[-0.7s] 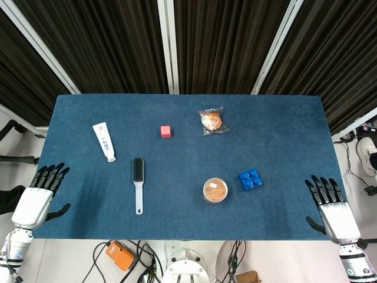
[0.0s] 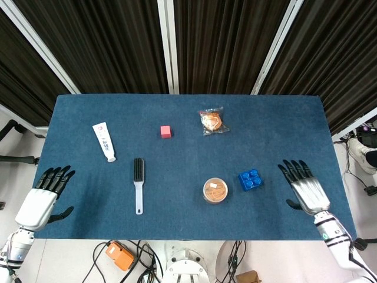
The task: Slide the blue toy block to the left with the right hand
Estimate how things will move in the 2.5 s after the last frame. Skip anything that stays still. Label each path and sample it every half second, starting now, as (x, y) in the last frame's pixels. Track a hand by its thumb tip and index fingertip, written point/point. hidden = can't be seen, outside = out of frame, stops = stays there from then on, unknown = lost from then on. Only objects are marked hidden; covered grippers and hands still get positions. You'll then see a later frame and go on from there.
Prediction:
blue toy block: (250, 180) (250, 180) (242, 169) (207, 161) stops
right hand: (287, 200)/(279, 165) (259, 187)/(249, 160) (249, 177)/(243, 156) (216, 168)/(208, 147) (218, 173)/(206, 146) (281, 195)/(277, 162)

